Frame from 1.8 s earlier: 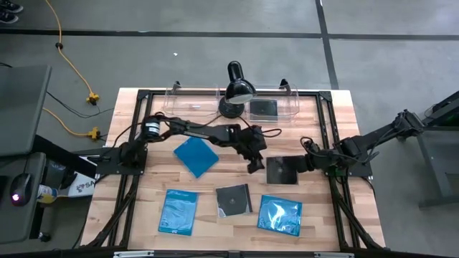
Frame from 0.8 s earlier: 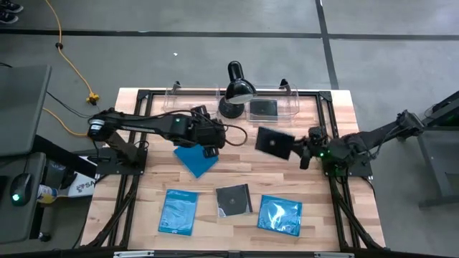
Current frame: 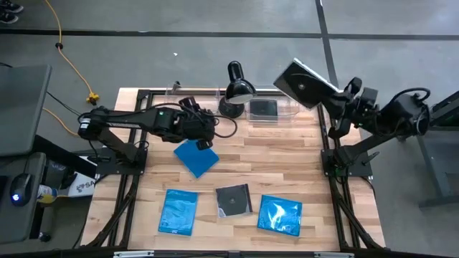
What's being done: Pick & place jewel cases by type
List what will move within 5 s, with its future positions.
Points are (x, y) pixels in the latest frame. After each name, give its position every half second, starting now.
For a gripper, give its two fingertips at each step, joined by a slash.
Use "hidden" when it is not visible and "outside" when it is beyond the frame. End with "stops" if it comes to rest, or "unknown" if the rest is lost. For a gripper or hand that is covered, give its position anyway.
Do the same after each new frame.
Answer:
black jewel case: (305, 85) (305, 74) (301, 59) (297, 62) (303, 138) (311, 152) (279, 135) (253, 80) (280, 65) (282, 82) (270, 97)
robot's left gripper: (204, 110)/(209, 123) (189, 98)/(195, 112) (181, 94)/(187, 108) (174, 92)/(181, 106) stops
robot's right gripper: (314, 96)/(314, 95) (315, 90)/(315, 89) (334, 72)/(334, 71) (308, 71)/(308, 70) (320, 131)/(319, 130) (327, 145)/(326, 144) (285, 125)/(284, 125) (255, 71)/(255, 70) (294, 61)/(294, 61) (281, 82)/(281, 82) (273, 95)/(273, 95)

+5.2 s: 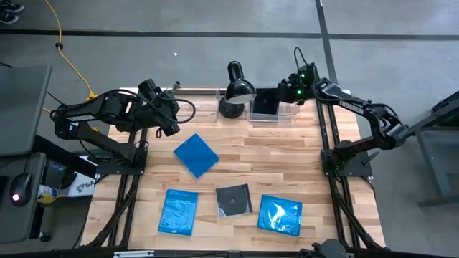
robot's left gripper: (171, 93)/(179, 107) (171, 94)/(179, 107) (171, 95)/(178, 109) (167, 96)/(174, 109) (162, 93)/(169, 107) (183, 116)/(187, 129) (205, 155)/(209, 161) (205, 174)/(209, 177) (202, 196)/(209, 199) (217, 212)/(224, 215) (213, 209)/(222, 212)
robot's right gripper: (273, 97)/(273, 97) (272, 100)/(273, 100) (270, 97)/(272, 98) (269, 95)/(272, 96) (269, 87)/(271, 89) (277, 106)/(277, 105) (275, 145)/(280, 143) (268, 170)/(274, 165) (259, 179)/(265, 176) (254, 186)/(261, 183) (252, 185)/(259, 182)

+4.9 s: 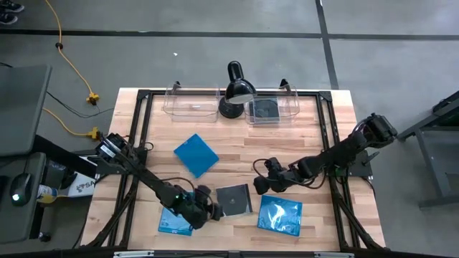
black jewel case: (234, 200) (234, 200) (234, 200) (230, 196) (228, 199) (227, 201) (224, 202) (224, 203) (227, 204) (230, 205) (231, 204)
robot's right gripper: (253, 184)/(260, 181) (251, 188)/(257, 185) (244, 195)/(250, 192) (235, 187)/(240, 185) (235, 194)/(239, 192) (237, 199)/(240, 196) (231, 200)/(233, 197) (233, 200)/(235, 198) (234, 200)/(235, 198) (244, 203)/(246, 201) (244, 202)/(248, 199)

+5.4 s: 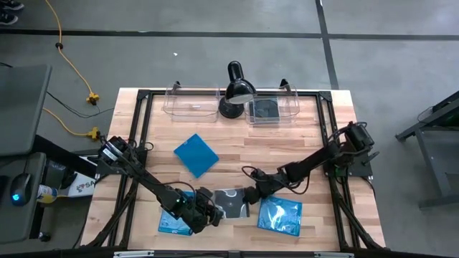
black jewel case: (232, 204) (232, 203) (230, 200) (228, 197) (226, 197) (223, 200) (222, 202) (223, 202) (224, 204) (225, 203) (230, 200)
robot's right gripper: (244, 198)/(250, 194) (243, 196)/(249, 194) (238, 193)/(244, 191) (231, 185)/(235, 183) (229, 193)/(231, 192) (230, 195)/(232, 193) stops

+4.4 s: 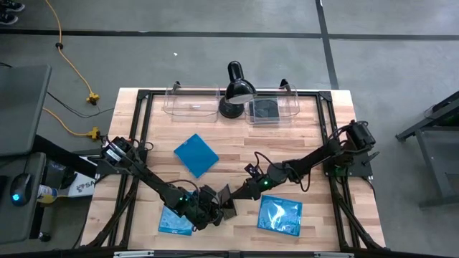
black jewel case: (224, 204) (229, 201) (233, 198) (238, 195) (237, 196) (235, 196) (236, 199) (234, 196) (231, 183) (242, 155) (269, 125)
robot's left gripper: (221, 205)/(221, 205) (223, 203)/(223, 203) (225, 202)/(225, 202) (225, 203)/(225, 203) (225, 203)/(225, 203) (213, 192)/(213, 192) (206, 180)/(206, 180) (196, 173)/(196, 173) (182, 162)/(182, 162) (178, 160)/(178, 160) (182, 154)/(182, 154)
robot's right gripper: (231, 199)/(232, 197) (231, 198)/(231, 195) (231, 197)/(232, 195) (237, 204)/(241, 201) (239, 202)/(240, 201) (240, 204)/(240, 204) (241, 205)/(241, 205) (238, 203)/(238, 203) (233, 194)/(233, 193) (241, 161)/(241, 161) (267, 134)/(267, 134)

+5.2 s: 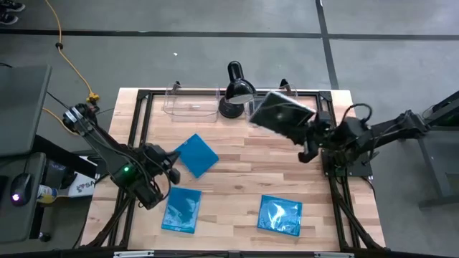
black jewel case: (283, 116) (293, 94) (287, 65) (303, 93) (324, 120) (331, 125) (272, 68) (274, 77) (277, 86) (276, 93) (271, 96)
robot's left gripper: (181, 152)/(181, 152) (179, 141)/(179, 141) (171, 119)/(171, 119) (166, 111)/(166, 111) (163, 109)/(163, 110) (162, 109)/(162, 109) (158, 104)/(158, 105) stops
robot's right gripper: (278, 125)/(278, 125) (287, 106)/(287, 106) (280, 78)/(280, 78) (274, 76)/(274, 76) (326, 136)/(326, 136) (327, 136)/(327, 136) (265, 65)/(265, 65) (293, 56)/(293, 56) (283, 82)/(283, 82) (275, 99)/(275, 99) (271, 103)/(271, 103)

